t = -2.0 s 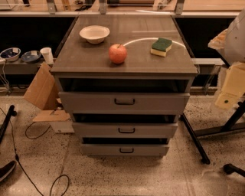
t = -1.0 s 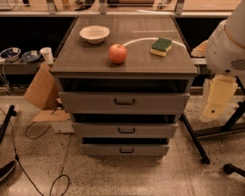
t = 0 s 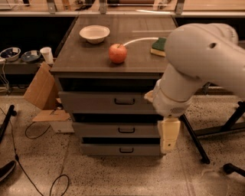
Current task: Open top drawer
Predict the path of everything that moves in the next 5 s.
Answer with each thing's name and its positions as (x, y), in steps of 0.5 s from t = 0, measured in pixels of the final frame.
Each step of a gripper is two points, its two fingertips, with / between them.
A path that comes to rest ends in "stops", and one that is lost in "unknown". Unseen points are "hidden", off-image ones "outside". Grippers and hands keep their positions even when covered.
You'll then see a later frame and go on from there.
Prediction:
robot gripper with yellow fingers: (165, 152)/(146, 97) (149, 161)/(129, 108) (132, 163)/(112, 114) (130, 154)/(113, 108) (137, 145)/(122, 102) (138, 142)/(126, 101) (135, 142)/(124, 101) (130, 141)/(121, 100) (125, 140)/(118, 98) (127, 137)/(122, 96) (131, 136)/(126, 95)

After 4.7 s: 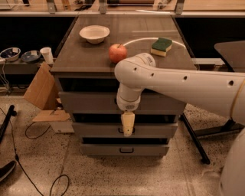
grey drawer with black handle: (124, 96) (124, 96) (124, 96) (124, 97) (124, 98) (124, 102) (124, 106) (124, 109) (124, 111) stops
robot gripper with yellow fingers: (127, 136)/(122, 95) (132, 136)/(127, 95) (138, 137)/(132, 96) (142, 140)/(133, 99) (142, 141)/(132, 100) (141, 149)/(129, 108) (141, 158)/(124, 116) (145, 166)/(122, 123) (151, 170)/(127, 129) (153, 171)/(129, 129) (154, 173)/(131, 130)

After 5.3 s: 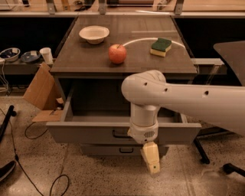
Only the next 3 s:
robot gripper with yellow fingers: (155, 176)/(131, 131) (157, 180)/(131, 135) (165, 194)/(134, 145) (173, 194)/(132, 160) (177, 194)/(130, 165) (165, 186)/(126, 145) (153, 176)/(122, 125)

